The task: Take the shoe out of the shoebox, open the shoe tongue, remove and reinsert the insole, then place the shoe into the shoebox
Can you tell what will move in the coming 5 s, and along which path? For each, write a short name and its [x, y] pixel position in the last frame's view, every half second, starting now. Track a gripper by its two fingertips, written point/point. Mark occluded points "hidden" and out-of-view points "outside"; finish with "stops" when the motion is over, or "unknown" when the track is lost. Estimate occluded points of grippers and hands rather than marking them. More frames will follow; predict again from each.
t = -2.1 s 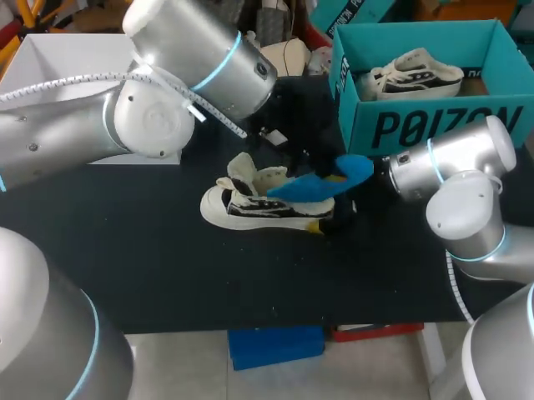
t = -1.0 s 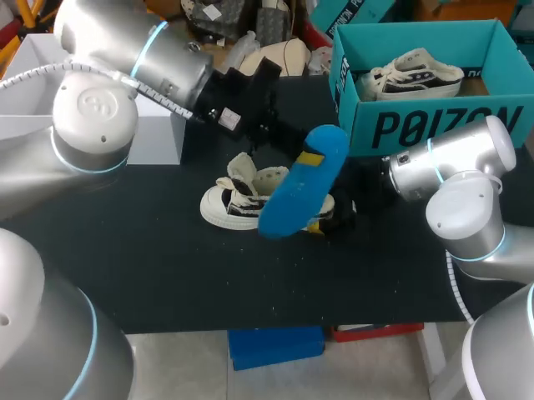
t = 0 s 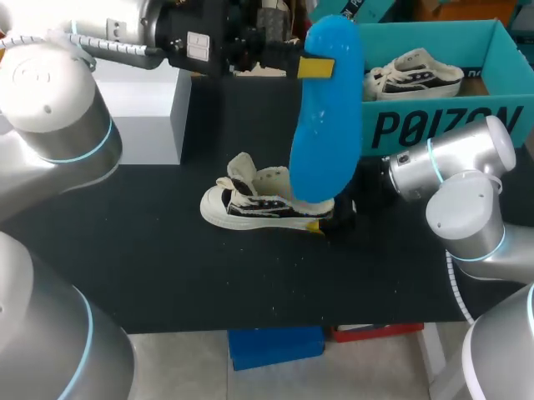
blue and white insole: [328, 112] [328, 90] [329, 78] [328, 81] stops
robot's left gripper: [334, 65]/[333, 67] [328, 27]/[327, 30] [322, 26]/[321, 29] stops
robot's right gripper: [306, 228]/[306, 200] [306, 228]/[306, 200] [306, 228]/[307, 200] [316, 228]/[318, 197] [321, 229]/[324, 196] [316, 220]/[316, 187] [307, 216]/[305, 184] [301, 220]/[299, 189] [299, 218]/[298, 187] [306, 217]/[306, 184] [310, 219]/[311, 187]

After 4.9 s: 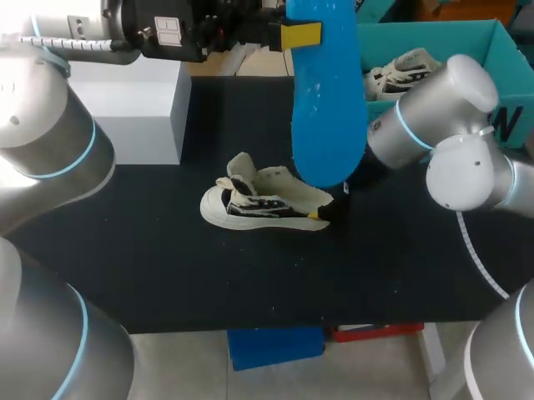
black and white canvas shoe: [265, 199] [265, 199] [265, 199] [265, 199] [265, 199] [265, 199] [265, 199] [273, 193] [285, 182] [296, 175] [297, 179]
robot's right gripper: [310, 218]/[310, 185] [311, 221]/[311, 190] [319, 219]/[317, 187] [311, 200]/[307, 169] [287, 194]/[285, 173] [280, 196]/[279, 182] [278, 190]/[278, 190] [278, 190]/[278, 190] [300, 162]/[300, 162] [310, 169]/[311, 169] [311, 176]/[312, 176]

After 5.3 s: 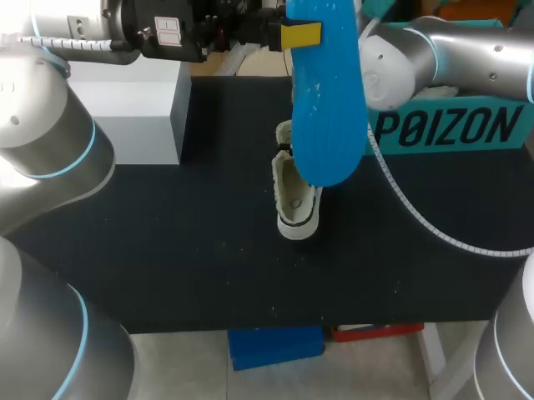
blue and white insole: [328, 83] [328, 83] [328, 83] [328, 83] [328, 83] [328, 83] [331, 88] [332, 111] [321, 129] [318, 146] [293, 191]
robot's left gripper: [321, 28]/[320, 30] [321, 28]/[320, 30] [321, 28]/[320, 30] [321, 28]/[320, 30] [321, 28]/[320, 30] [321, 28]/[320, 30] [327, 38]/[326, 41] [331, 99]/[329, 104] [319, 110]/[318, 115] [320, 139]/[319, 145] [288, 197]/[287, 202]
robot's right gripper: [312, 185]/[312, 185] [309, 186]/[317, 186] [287, 162]/[323, 170] [296, 158]/[330, 172] [306, 142]/[332, 165] [316, 132]/[330, 160] [322, 132]/[331, 159] stops

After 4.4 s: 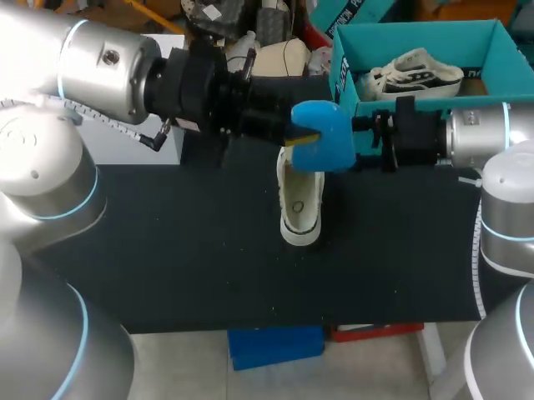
blue and white insole: [323, 137] [298, 182] [289, 208] [301, 233] [298, 231] [291, 223] [292, 189] [290, 168] stops
robot's left gripper: [322, 125]/[320, 130] [291, 184]/[290, 189] [286, 220]/[285, 225] [295, 248]/[294, 253] [296, 281]/[295, 283] [288, 261]/[288, 263] [294, 223]/[293, 225] [290, 201]/[290, 203] stops
robot's right gripper: [322, 131]/[331, 159] [323, 131]/[331, 159] [322, 131]/[331, 159] [322, 131]/[331, 159] [322, 131]/[331, 159] [323, 131]/[332, 159] [323, 131]/[332, 159] [323, 131]/[332, 159] [312, 139]/[314, 164] [295, 155]/[296, 165] [289, 160]/[290, 166]

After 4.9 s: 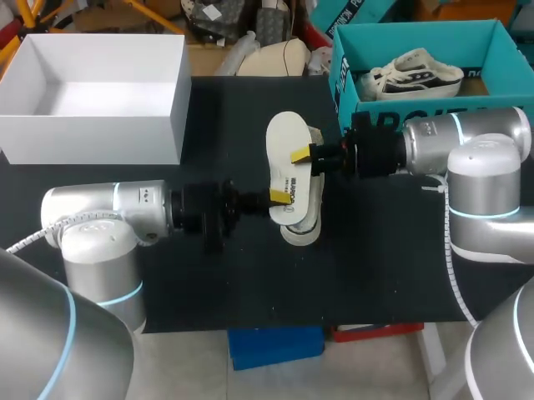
robot's left gripper: [290, 201]/[290, 203] [289, 201]/[289, 203] [268, 191]/[260, 208] [272, 165]/[249, 185] [281, 163]/[244, 176] [286, 174]/[241, 185] [298, 177]/[248, 182] [305, 183]/[255, 182] [313, 155]/[264, 153] [311, 117]/[266, 116] [317, 109]/[272, 108]

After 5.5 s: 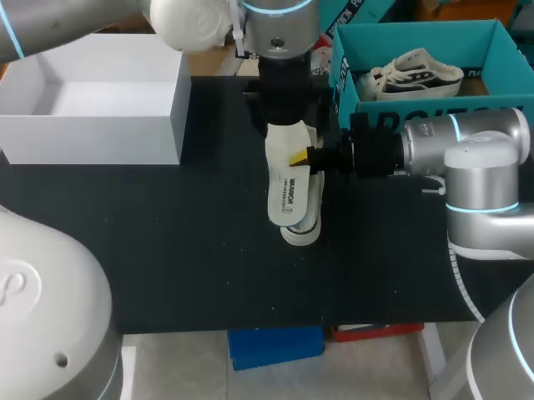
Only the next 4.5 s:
robot's left gripper: [318, 136]/[270, 135] [319, 165]/[269, 168] [293, 165]/[248, 179] [276, 166]/[240, 187] [266, 169]/[239, 197] [260, 176]/[248, 204] [273, 176]/[274, 198] [290, 174]/[290, 186] [297, 174]/[297, 177] [292, 182]/[291, 185]
robot's right gripper: [288, 163]/[288, 164] [288, 163]/[288, 164] [288, 163]/[288, 164] [288, 163]/[288, 164] [288, 163]/[288, 164] [288, 163]/[288, 164] [288, 163]/[288, 164] [288, 163]/[288, 164] [288, 163]/[288, 164] [303, 155]/[308, 171]

